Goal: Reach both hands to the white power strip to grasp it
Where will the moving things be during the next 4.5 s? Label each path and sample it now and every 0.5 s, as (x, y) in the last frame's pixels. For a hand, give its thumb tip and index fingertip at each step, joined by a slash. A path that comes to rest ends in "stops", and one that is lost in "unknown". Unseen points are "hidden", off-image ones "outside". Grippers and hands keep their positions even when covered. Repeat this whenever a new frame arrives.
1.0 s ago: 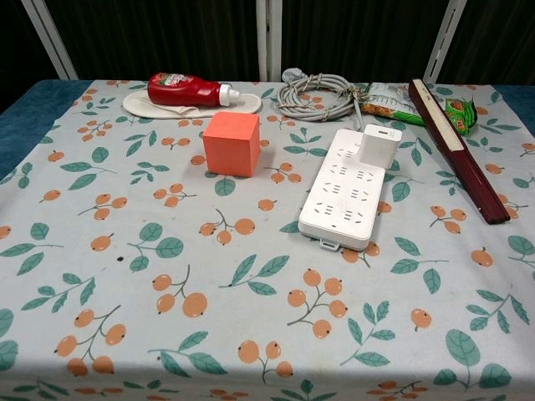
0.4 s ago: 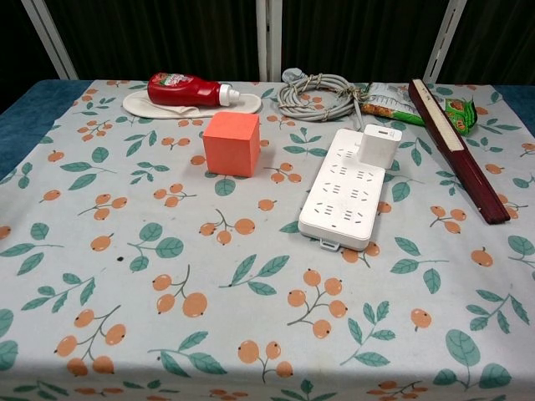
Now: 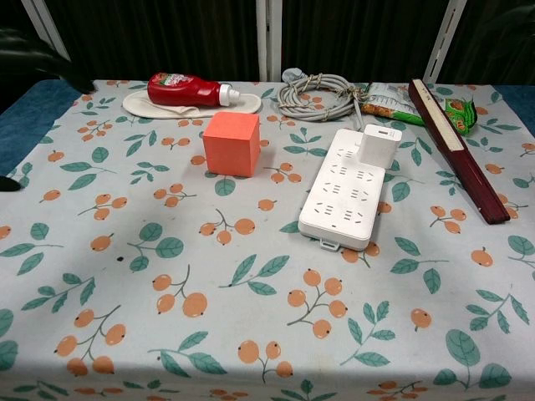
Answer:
white charger plug: (380, 146) (380, 146) (380, 146) (380, 146) (380, 147) (382, 146) (383, 145) (387, 141) (386, 123) (413, 126)
left robot hand: (17, 186)/(91, 89) (226, 270)/(326, 193) (271, 283)/(359, 216) (281, 284)/(362, 215) (288, 281)/(363, 212) (291, 279)/(362, 211) (287, 281)/(359, 210) (285, 283)/(362, 208) (283, 282)/(360, 207) (246, 213)/(318, 120)
right robot hand: outside (428, 143)/(374, 76) (405, 161)/(358, 103) (385, 168)/(358, 138) (382, 160)/(355, 143) (380, 153)/(359, 146) (380, 150)/(360, 144) (385, 148)/(364, 140) (385, 127)/(362, 120) (411, 128)/(388, 124)

